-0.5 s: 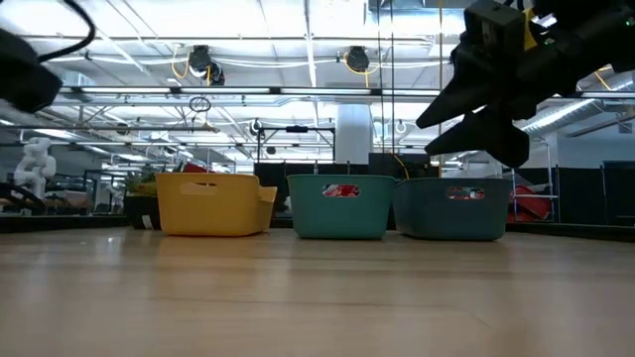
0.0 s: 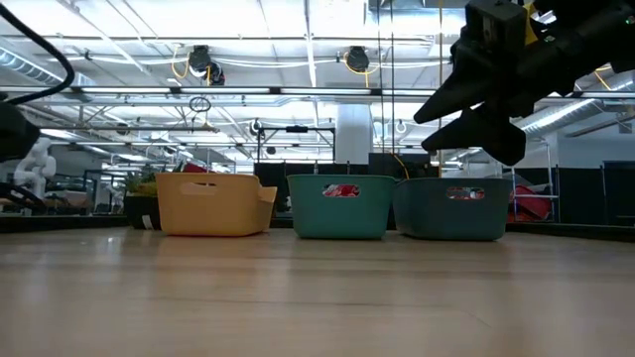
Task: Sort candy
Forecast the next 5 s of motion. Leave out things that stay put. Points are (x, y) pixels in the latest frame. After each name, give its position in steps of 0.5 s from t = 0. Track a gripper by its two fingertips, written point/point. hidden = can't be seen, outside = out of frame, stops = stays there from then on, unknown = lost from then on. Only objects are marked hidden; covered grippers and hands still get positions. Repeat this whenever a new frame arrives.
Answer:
red-orange candy packet: hidden hidden (303, 75) (354, 96) (439, 131) (448, 152) (464, 193) stops
robot's left gripper: outside outside (194, 101)/(194, 101) (385, 112)/(386, 112) (440, 134)/(444, 131) (444, 129)/(449, 123) (443, 127)/(448, 120) (392, 103)/(393, 95) (298, 84)/(297, 76) (164, 64)/(156, 55) (142, 63)/(133, 56)
robot's right gripper: (415, 122)/(422, 146) (418, 118)/(424, 144) (443, 111)/(442, 139) (449, 122)/(447, 146) (472, 113)/(466, 143) (475, 112)/(468, 142) (475, 112)/(467, 142) (469, 116)/(462, 143) (444, 122)/(443, 146) (413, 89)/(416, 111) (418, 50)/(420, 76)

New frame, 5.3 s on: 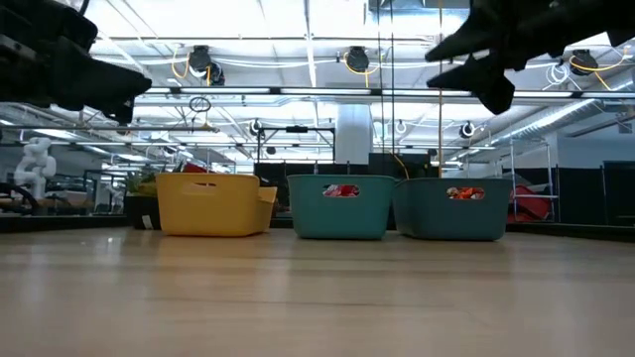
robot's right gripper: (424, 57)/(426, 80) (422, 79)/(424, 96) (453, 90)/(451, 109) (485, 95)/(483, 114) stops

